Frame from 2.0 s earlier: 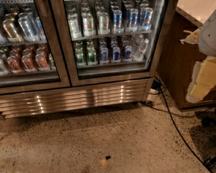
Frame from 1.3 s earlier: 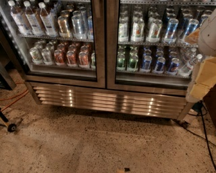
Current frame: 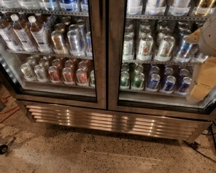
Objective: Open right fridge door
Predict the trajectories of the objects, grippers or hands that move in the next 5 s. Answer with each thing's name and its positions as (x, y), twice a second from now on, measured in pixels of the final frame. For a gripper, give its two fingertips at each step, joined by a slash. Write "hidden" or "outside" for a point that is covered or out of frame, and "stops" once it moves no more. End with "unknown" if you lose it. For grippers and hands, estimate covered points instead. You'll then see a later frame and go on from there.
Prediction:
yellow two-finger gripper: (185, 40)/(191, 101) (185, 40)/(191, 101) (176, 45)/(180, 102) (169, 49)/(172, 103) (174, 51)/(180, 101) (172, 53)/(182, 101) (163, 56)/(176, 106) (150, 60)/(164, 112) (147, 62)/(165, 114) (149, 63)/(170, 114) (148, 63)/(171, 114)

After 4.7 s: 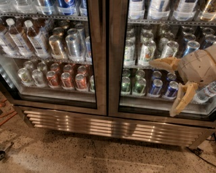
yellow two-finger gripper: (150, 63)/(172, 115) (148, 62)/(170, 113) (149, 61)/(165, 113) (151, 60)/(161, 114) (148, 61)/(163, 113) (146, 62)/(164, 112) (145, 63)/(164, 112) (146, 49)/(166, 104) (147, 36)/(169, 97) (146, 35)/(167, 96) (148, 33)/(164, 94)

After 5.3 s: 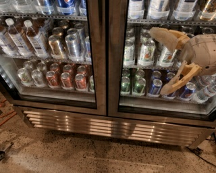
yellow two-finger gripper: (151, 32)/(162, 93) (145, 29)/(157, 78) (144, 27)/(154, 71) (144, 26)/(151, 68) (145, 23)/(143, 62) (138, 24)/(134, 62) (129, 23)/(122, 60) (127, 23)/(122, 59) (126, 21)/(122, 57) (125, 18)/(120, 55) (124, 14)/(114, 51)

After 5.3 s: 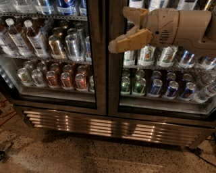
steel-framed glass fridge door: (163, 61) (163, 61) (163, 61) (163, 61) (163, 61) (164, 62) (167, 64) (167, 64) (167, 64) (172, 66) (184, 72)
yellow two-finger gripper: (124, 11)/(110, 48) (132, 15)/(119, 49) (134, 17)/(121, 47) (132, 17)/(120, 45) (130, 17)/(118, 44) (132, 17)/(121, 42) (137, 18)/(123, 40) (138, 19)/(124, 43) (139, 19)/(125, 45) (152, 24)/(137, 51) (158, 24)/(139, 49)

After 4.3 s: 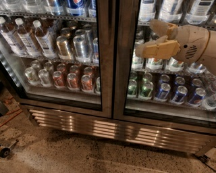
steel-framed glass fridge door: (168, 64) (180, 70) (184, 72) (184, 72) (184, 72) (182, 72) (179, 69) (174, 65) (166, 59) (161, 55) (161, 55)
yellow two-finger gripper: (150, 24)/(136, 52) (156, 24)/(138, 50) (158, 24)/(137, 44) (158, 24)/(136, 36) (158, 24)/(141, 31) (155, 24)/(140, 32) (148, 26)/(139, 32) (142, 28)/(138, 33) (138, 30)/(136, 34) (135, 32)/(134, 35) (134, 34)/(133, 38)

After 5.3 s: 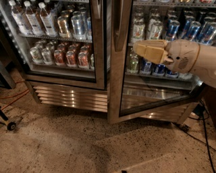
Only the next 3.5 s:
steel-framed glass fridge door: (161, 55) (161, 56) (161, 56) (162, 56) (162, 57) (163, 57) (161, 54) (160, 50)
yellow two-finger gripper: (135, 44)/(134, 48) (134, 58)/(133, 61) (135, 73)/(133, 76) (137, 88)/(136, 92) (141, 102)/(139, 105) (139, 121)/(137, 124) (139, 128)/(138, 132) (139, 128)/(137, 132)

